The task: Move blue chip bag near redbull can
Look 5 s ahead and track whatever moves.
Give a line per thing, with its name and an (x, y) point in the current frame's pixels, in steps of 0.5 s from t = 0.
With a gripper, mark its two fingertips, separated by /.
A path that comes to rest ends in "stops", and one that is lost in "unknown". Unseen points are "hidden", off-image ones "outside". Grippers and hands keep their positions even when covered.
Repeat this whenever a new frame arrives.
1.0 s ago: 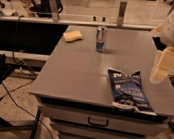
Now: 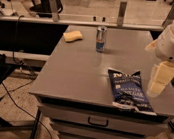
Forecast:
blue chip bag: (129, 91) (129, 91) (129, 91) (128, 93) (127, 95) (128, 91) (130, 82) (133, 71) (133, 67) (131, 61) (129, 56)
robot gripper with yellow fingers: (151, 94)/(145, 49) (144, 105)/(139, 59) (138, 112)/(136, 67) (132, 107)/(131, 74) (126, 103)/(126, 82) (125, 98)/(126, 84) (127, 88)/(128, 78) (131, 77)/(132, 67) (130, 72)/(132, 63) (129, 66)/(130, 58) (127, 61)/(128, 54)

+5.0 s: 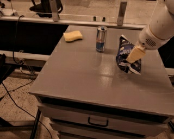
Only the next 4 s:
blue chip bag: (129, 56) (127, 52) (123, 46) (124, 46) (124, 45) (122, 54) stops
robot gripper with yellow fingers: (127, 61)/(128, 54) (125, 56)/(126, 50) (120, 51)/(121, 45) (121, 51)/(122, 45) (121, 50)/(122, 44) (117, 55)/(123, 42) (121, 57)/(129, 42) (129, 56)/(136, 42) (136, 51)/(143, 39)

